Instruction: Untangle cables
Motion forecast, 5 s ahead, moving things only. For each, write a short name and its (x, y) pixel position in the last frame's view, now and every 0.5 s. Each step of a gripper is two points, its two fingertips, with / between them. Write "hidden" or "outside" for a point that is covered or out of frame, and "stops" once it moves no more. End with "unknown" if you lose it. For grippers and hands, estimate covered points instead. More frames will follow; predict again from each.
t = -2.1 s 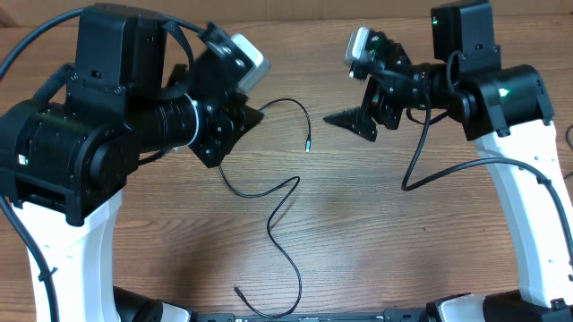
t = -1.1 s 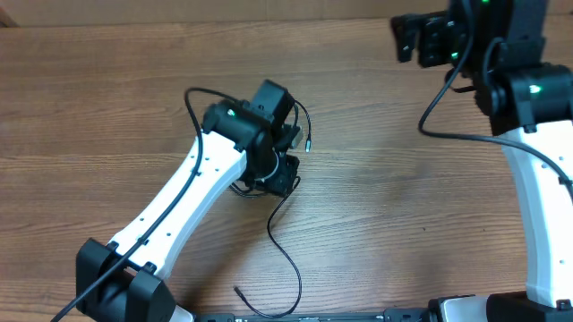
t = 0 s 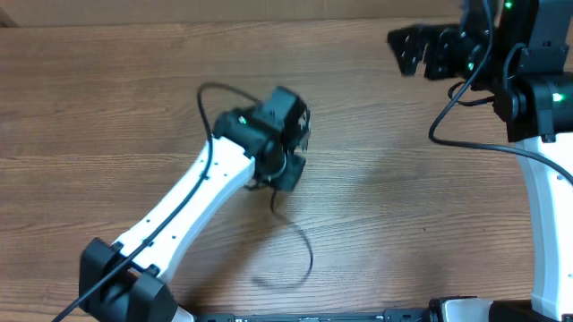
thin black cable: (272, 184) (276, 168) (278, 165) (278, 163) (277, 156) (270, 126) (266, 96) (287, 148) (299, 179) (300, 172) (304, 156)
robot's left gripper: (285, 179)/(285, 179) (268, 144)/(272, 146) (242, 120)/(262, 126) (262, 116)/(295, 119) (285, 148)/(286, 148) (255, 89)/(255, 89) (252, 80)/(252, 80) (277, 128)/(277, 128) (299, 139)/(299, 139) (273, 133)/(273, 133) (264, 96)/(264, 96)
robot's right gripper: (391, 39)/(439, 34) (366, 92)/(394, 44) (361, 101)/(382, 47) (358, 105)/(376, 50) (358, 108)/(374, 54) (357, 109)/(372, 55) (348, 112)/(361, 54) (329, 114)/(334, 55) (296, 136)/(293, 79) (314, 109)/(325, 57) (308, 127)/(310, 77)

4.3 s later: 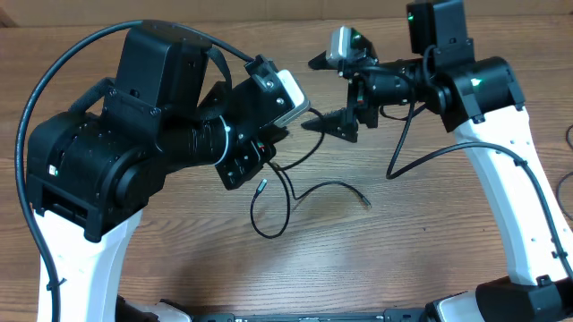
thin black cable: (298, 179) (302, 162) (306, 146) (309, 140) (311, 141) (341, 119) (383, 95) hidden hidden hidden hidden
robot's left gripper: (286, 133)/(286, 134) (266, 109)/(266, 109) (292, 78)/(292, 78) (324, 56)/(325, 56) (302, 49)/(330, 83) (287, 70)/(324, 113) (275, 110)/(310, 145) (295, 112)/(330, 149) (307, 112)/(340, 151) (289, 84)/(324, 118) (189, 85)/(225, 97)
robot's right gripper: (305, 122)/(310, 68) (313, 119)/(320, 69) (296, 136)/(292, 81) (281, 111)/(280, 109) (281, 109)/(281, 108) (314, 78)/(314, 77) (470, 8)/(471, 7) outside outside outside (373, 22)/outside

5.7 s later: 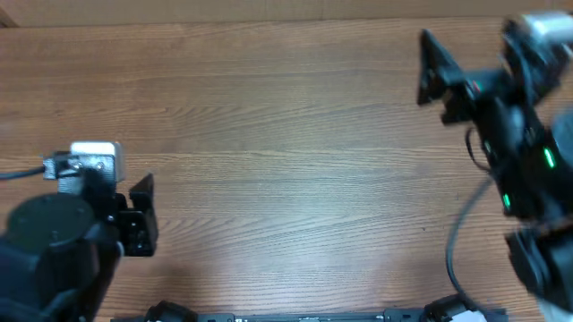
robot's left gripper: (117, 176)/(155, 178) (116, 137)/(184, 132) (81, 137)/(152, 129) outside/(84, 65) (54, 118)/(120, 123) (18, 164)/(95, 152) (80, 113)/(154, 115) (165, 105)/(227, 134) (131, 133)/(200, 156) (65, 207)/(156, 221) (43, 240)/(142, 247)
robot's right gripper: (431, 41)/(506, 32) (495, 77)/(571, 86) (481, 80)/(559, 87) (527, 121)/outside (518, 130)/outside (543, 147)/outside (543, 147)/outside (543, 148)/outside (516, 164)/outside (485, 227)/(557, 230) (484, 239)/(555, 241)

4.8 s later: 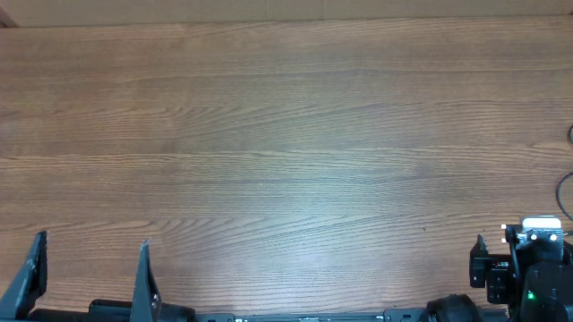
robot's left gripper: (49, 230)/(145, 240) (36, 233)/(137, 235) (78, 200)/(158, 195) (67, 212)/(140, 196) (102, 183)/(162, 173) (127, 194)/(178, 186) (127, 194)/(178, 186) (132, 193)/(182, 187) stops
robot's right gripper: (484, 239)/(555, 241) (484, 239)/(555, 241) (484, 239)/(554, 241) (484, 239)/(554, 241) (484, 239)/(555, 241) (484, 239)/(555, 241) (484, 239)/(555, 241) (484, 239)/(555, 241) (484, 239)/(555, 241) (485, 239)/(556, 241) (485, 180)/(536, 203)

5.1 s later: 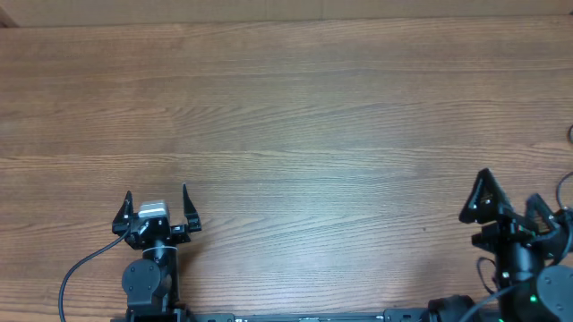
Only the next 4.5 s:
robot's right gripper: (484, 170)/(528, 192) (456, 161)/(511, 161) (437, 167)/(498, 164) (439, 168)/(493, 171) (440, 172)/(486, 182) (433, 175)/(481, 181) (419, 178)/(467, 179) (413, 180)/(463, 177) stops

